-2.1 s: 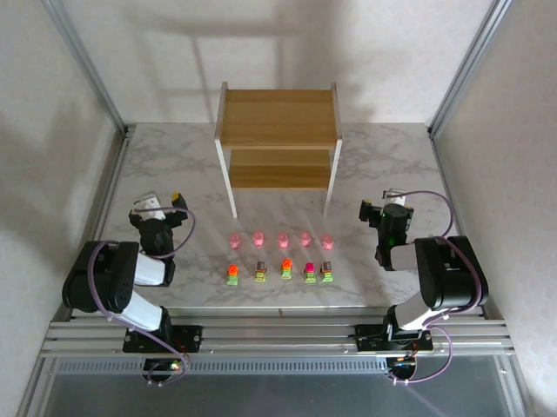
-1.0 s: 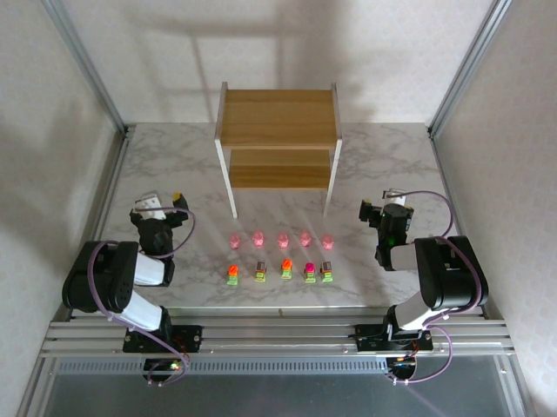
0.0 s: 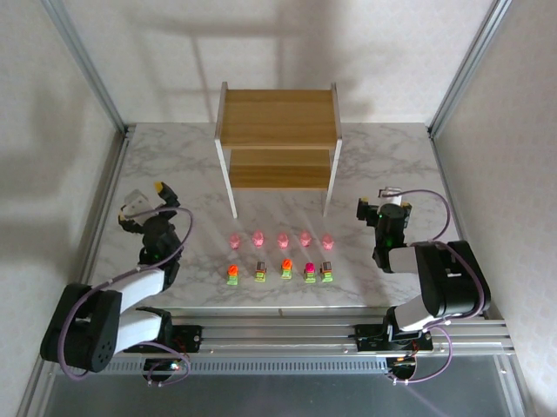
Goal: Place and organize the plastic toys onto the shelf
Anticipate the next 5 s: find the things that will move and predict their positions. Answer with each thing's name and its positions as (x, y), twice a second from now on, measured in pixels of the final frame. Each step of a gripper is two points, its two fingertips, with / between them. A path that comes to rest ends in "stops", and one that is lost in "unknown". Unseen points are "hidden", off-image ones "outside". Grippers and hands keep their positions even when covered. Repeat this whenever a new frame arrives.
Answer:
robot's left gripper: (127, 205)/(154, 185) (136, 207)/(158, 183) (158, 204)/(183, 185) (187, 215)/(213, 205) (200, 222)/(227, 217) (202, 222)/(230, 217) stops
robot's right gripper: (367, 200)/(397, 203) (374, 185)/(405, 191) (379, 198)/(410, 213) (350, 232)/(386, 236) (318, 266)/(351, 263) (323, 280)/(346, 279) (326, 283)/(343, 281) (321, 277)/(337, 275) stops

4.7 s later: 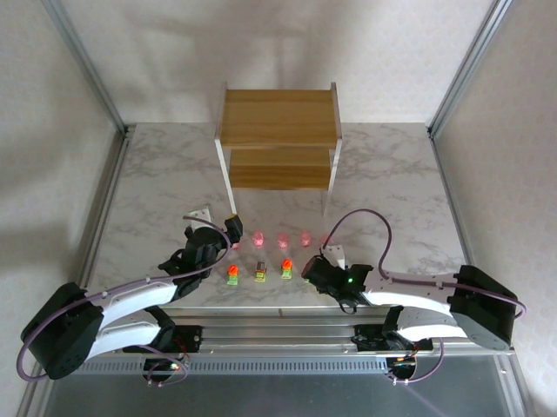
robot's left gripper: (205, 221)/(232, 215) (205, 221)/(232, 215) (205, 221)/(232, 215) (205, 221)/(232, 215) (208, 220)/(234, 215) (212, 219)/(238, 215) (216, 220)/(241, 217) stops
robot's right gripper: (322, 276)/(335, 274) (322, 277)/(333, 276) (322, 277)/(333, 275) (328, 273)/(335, 272) (329, 245)/(338, 245) (306, 217)/(315, 216) (305, 194)/(313, 194) (308, 183)/(316, 184) (307, 180)/(315, 180) (311, 179)/(318, 180) (312, 178)/(321, 179)

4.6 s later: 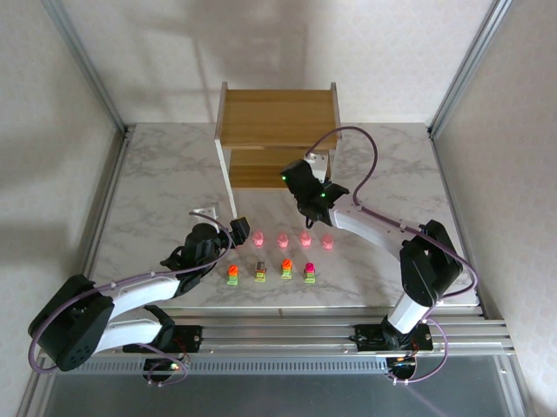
robot's left gripper: (217, 221)/(242, 218) (217, 221)/(242, 218) (218, 221)/(243, 218) (218, 221)/(243, 218) (218, 221)/(242, 218) (217, 220)/(242, 217) (220, 221)/(244, 218) (241, 222)/(264, 224) (253, 229)/(276, 236) (243, 237)/(267, 244) (243, 237)/(267, 243)
robot's right gripper: (311, 179)/(319, 180) (311, 178)/(321, 179) (309, 178)/(321, 179) (304, 179)/(318, 180) (300, 185)/(316, 187) (293, 202)/(309, 202) (292, 235)/(308, 234) (304, 267)/(319, 265) (306, 281)/(322, 280) (302, 279)/(317, 278) (303, 276)/(317, 275)

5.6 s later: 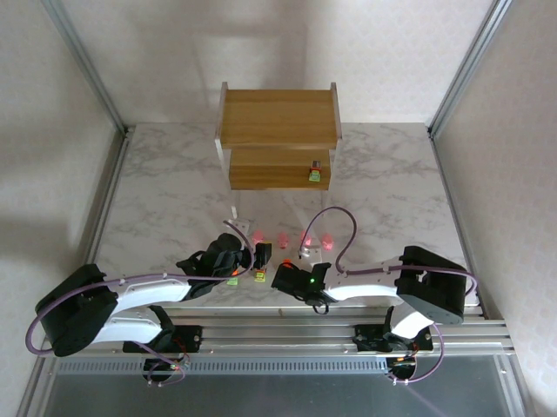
robot's right gripper: (304, 278)/(315, 277) (304, 277)/(315, 277) (306, 276)/(314, 276) (311, 269)/(319, 269) (311, 256)/(319, 256) (311, 241)/(320, 241) (308, 226)/(316, 225) (302, 200)/(310, 199) (296, 185)/(304, 185) (294, 181)/(302, 181) (294, 180)/(302, 180)

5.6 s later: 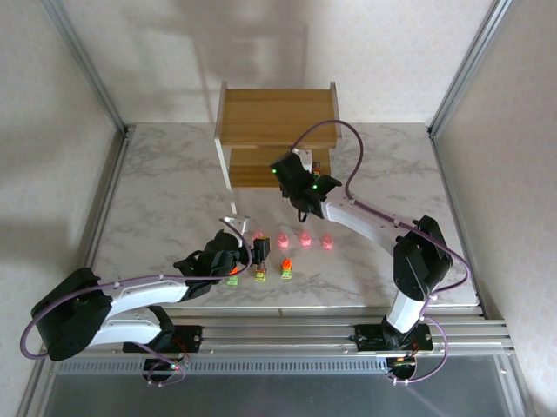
robot's left gripper: (241, 231)/(265, 237) (241, 231)/(265, 237) (241, 231)/(265, 237) (241, 231)/(265, 237) (239, 230)/(264, 235) (234, 227)/(259, 231) (225, 225)/(251, 228) stops
robot's right gripper: (294, 179)/(303, 179) (293, 180)/(305, 180) (292, 183)/(306, 182) (285, 189)/(305, 188) (285, 198)/(306, 197) (280, 224)/(300, 221) (279, 251)/(298, 248) (279, 269)/(298, 266) (276, 279)/(294, 277) (276, 274)/(292, 274) (277, 271)/(291, 272)

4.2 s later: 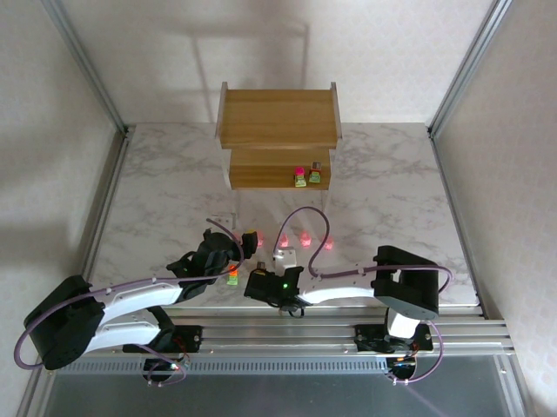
robot's left gripper: (225, 228)/(251, 231) (225, 228)/(251, 231) (225, 228)/(250, 230) (225, 228)/(251, 231) (226, 229)/(251, 231) (226, 229)/(251, 231) (226, 229)/(251, 231) (227, 229)/(252, 232) (234, 227)/(259, 232) stops
robot's right gripper: (276, 278)/(293, 277) (277, 271)/(291, 271) (278, 272)/(291, 272) (280, 275)/(292, 274) (280, 271)/(291, 272) (281, 271)/(291, 272) (283, 270)/(291, 270) (288, 247)/(296, 247) (289, 208)/(297, 208) (278, 188)/(286, 188) (279, 182)/(286, 182)

